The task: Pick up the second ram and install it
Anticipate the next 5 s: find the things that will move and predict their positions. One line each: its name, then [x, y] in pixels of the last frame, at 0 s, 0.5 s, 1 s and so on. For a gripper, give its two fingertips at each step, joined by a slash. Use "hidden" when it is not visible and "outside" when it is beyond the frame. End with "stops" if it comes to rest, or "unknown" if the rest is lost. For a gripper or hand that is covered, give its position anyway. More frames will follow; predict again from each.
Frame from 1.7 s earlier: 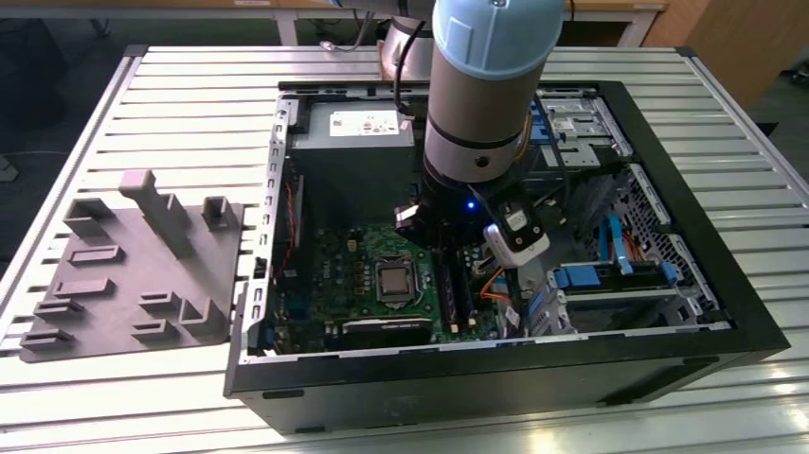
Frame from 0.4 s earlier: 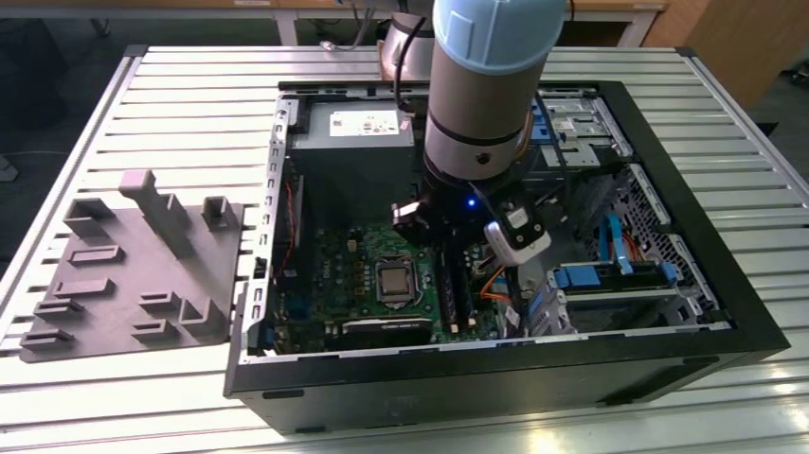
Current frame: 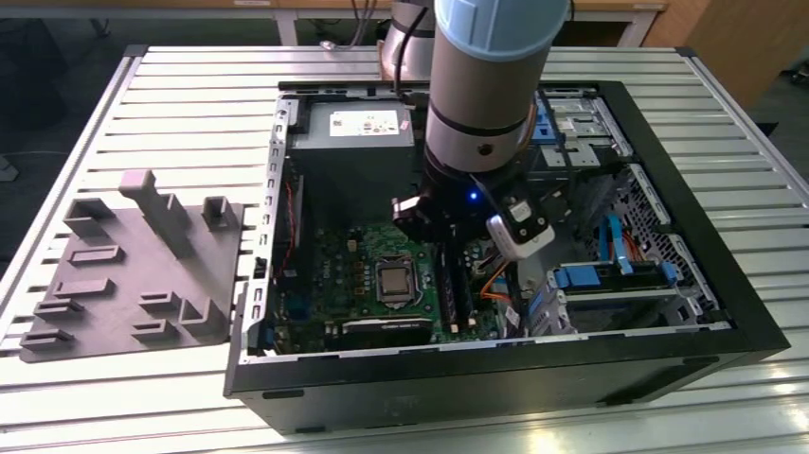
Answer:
black robot gripper: [435, 262]/[464, 261] [436, 260]/[465, 258] [439, 258]/[463, 257] [442, 257]/[459, 256] [444, 257]/[457, 256] [446, 256]/[455, 256] [447, 256]/[454, 256] [447, 254]/[453, 254] [446, 251]/[453, 251] stops

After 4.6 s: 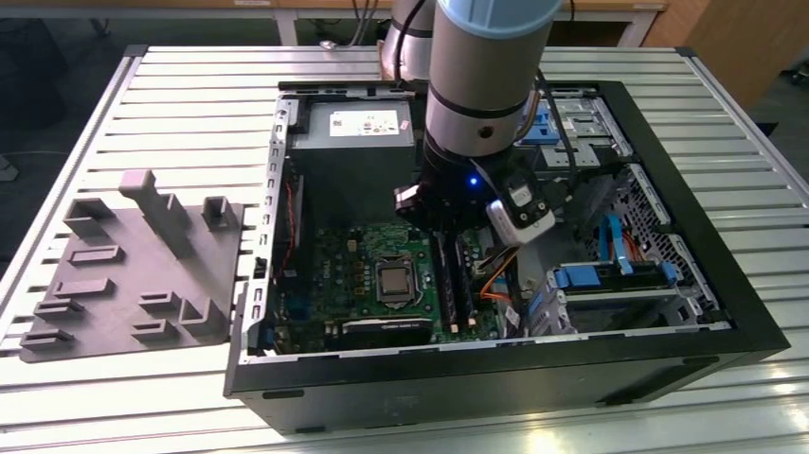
black robot gripper: [446, 248]/[453, 248] [446, 246]/[452, 246] [445, 243]/[451, 243] [444, 240]/[451, 240] [444, 238]/[450, 238] stops

